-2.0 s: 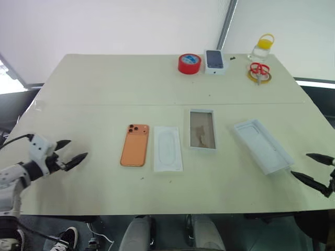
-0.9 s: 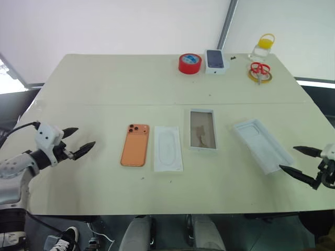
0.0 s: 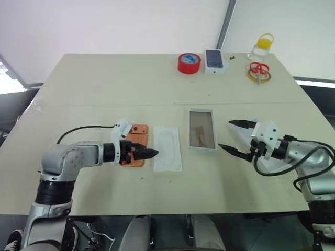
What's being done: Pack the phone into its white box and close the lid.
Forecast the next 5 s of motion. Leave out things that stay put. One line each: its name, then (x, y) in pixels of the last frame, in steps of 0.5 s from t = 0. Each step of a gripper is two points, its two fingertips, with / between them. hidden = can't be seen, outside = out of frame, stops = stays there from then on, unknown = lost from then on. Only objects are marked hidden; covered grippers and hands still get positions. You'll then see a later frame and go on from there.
white insert tray: (168, 149) (168, 149) (170, 149) (166, 130) (167, 121) (177, 119) (180, 125) (186, 128) (187, 132) stops
white box base: (203, 130) (203, 130) (203, 130) (203, 130) (206, 130) (187, 132) (188, 134) stops
left gripper: (147, 148)/(159, 152) (165, 150)/(171, 150) (160, 152)/(162, 152) (156, 135)/(158, 134) (157, 127)/(158, 126) (166, 124)/(168, 123) (170, 131)/(172, 130) (175, 133)/(177, 132) (181, 134)/(185, 133) (181, 132)/(184, 131) (161, 126)/(167, 128)
right gripper: (228, 122)/(218, 144) (229, 122)/(218, 144) (229, 122)/(218, 144) (210, 134)/(204, 156) (204, 148)/(202, 151) (185, 150)/(183, 153) (197, 149)/(195, 161) (210, 142)/(207, 154) (212, 138)/(208, 150) (203, 128)/(201, 132) (188, 133)/(187, 135)

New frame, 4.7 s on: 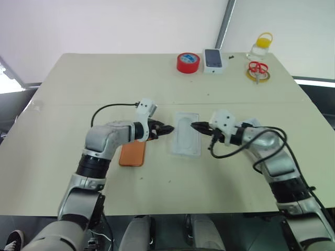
orange phone: (135, 145) (135, 145) (135, 145) (134, 145) (132, 145) (133, 146) (135, 146) (133, 145) (133, 141) (133, 136) (136, 132)
white insert tray: (186, 133) (187, 135) (190, 139) stops
white box base: (186, 134) (187, 136) (190, 140) stops
left gripper: (170, 129)/(174, 128) (155, 124)/(163, 127) (144, 123)/(154, 128) (135, 132)/(142, 134) (125, 142)/(130, 141) (124, 145)/(130, 142) (129, 145)/(135, 142) (137, 147)/(143, 144) (136, 144)/(141, 141) (136, 139)/(139, 137) (139, 137)/(142, 134)
right gripper: (191, 123)/(191, 125) (185, 139)/(185, 141) (181, 151)/(181, 153) (164, 150)/(164, 152) (147, 149)/(147, 151) (143, 147)/(143, 149) (146, 145)/(146, 147) (144, 146)/(144, 148) (149, 142)/(149, 150) (156, 136)/(154, 152) (175, 143)/(176, 163)

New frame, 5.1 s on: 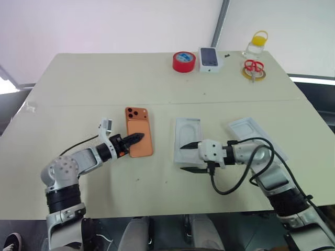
orange phone: (139, 132) (142, 133) (144, 132) (151, 118) (155, 118) (157, 127) (167, 132) (167, 134) (167, 135) (166, 135) (177, 137)
white insert tray: (189, 140) (189, 140) (189, 139) (175, 136) (167, 135) (168, 135) (168, 135) (167, 135) hidden hidden hidden
white box base: (189, 141) (189, 141) (189, 140) (175, 137) (167, 136) (168, 136) (168, 136) (167, 136) (167, 136) (167, 136) (177, 138)
white box lid with orange phone picture: (259, 144) (259, 144) (259, 144) (259, 144) (259, 144) (259, 144) (259, 144) (259, 144) (259, 144) (259, 144) (264, 148)
left gripper: (141, 137)/(144, 134) (145, 137)/(148, 135) (147, 136)/(150, 133) (154, 123)/(157, 120) (158, 122)/(162, 120) (160, 132)/(163, 130) (166, 130)/(171, 127) (164, 132)/(171, 129) (142, 123)/(148, 121) (136, 126)/(139, 126) (159, 135)/(160, 136)
right gripper: (180, 149)/(180, 168) (184, 154)/(183, 169) (186, 159)/(185, 165) (172, 157)/(171, 160) (165, 149)/(165, 160) (175, 135)/(173, 158) (186, 128)/(181, 150) (185, 129)/(180, 150) (187, 130)/(184, 143) (187, 131)/(186, 134) (192, 133)/(192, 134)

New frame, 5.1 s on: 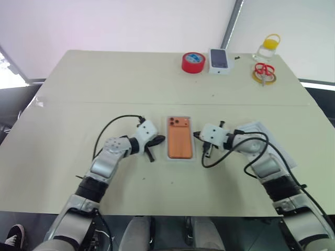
orange phone: (180, 138) (194, 139) (208, 140) stops
white box base: (180, 139) (194, 140) (209, 141) stops
white box lid with orange phone picture: (266, 149) (266, 148) (265, 147) (268, 144) (270, 143) (271, 143) (271, 143) (268, 141) (253, 127) (198, 111) (187, 135)
left gripper: (164, 136)/(165, 138) (173, 136)/(174, 138) (181, 136)/(183, 138) (168, 134)/(170, 136) (156, 125)/(163, 141) (155, 134)/(161, 157) (156, 138)/(163, 163) (157, 138)/(165, 162) (157, 133)/(164, 153) (160, 131)/(162, 132) (165, 127)/(167, 128)
right gripper: (193, 133)/(193, 135) (212, 134)/(211, 135) (230, 134)/(230, 135) (238, 131)/(236, 135) (240, 142)/(237, 142) (244, 153)/(241, 152) (245, 152)/(241, 152) (254, 146)/(251, 145) (241, 131)/(238, 130) (192, 117)/(190, 115) (181, 139)/(178, 137)

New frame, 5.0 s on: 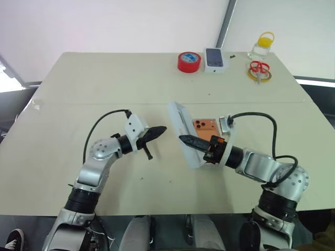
white box base: (209, 142) (207, 141) (208, 141) (211, 142) (211, 142) (211, 142) (212, 142) (214, 143) (217, 144) stops
white box lid with orange phone picture: (187, 135) (186, 141) (189, 137) (190, 133) (195, 133) (202, 138) (204, 138) (210, 140) (216, 142) stops
left gripper: (165, 127)/(167, 128) (167, 129)/(169, 130) (172, 133)/(174, 134) (182, 133)/(183, 134) (186, 130)/(188, 131) (194, 129)/(195, 130) (180, 129)/(182, 130) (188, 131)/(189, 133) (195, 134)/(197, 135) (197, 134)/(199, 135) (205, 127)/(207, 129)
right gripper: (181, 139)/(178, 137) (182, 139)/(179, 138) (185, 131)/(183, 129) (188, 126)/(186, 125) (202, 127)/(198, 124) (230, 128)/(227, 125) (231, 126)/(229, 124) (232, 130)/(230, 128) (232, 134)/(231, 132) (235, 136)/(233, 134) (228, 142)/(227, 142)

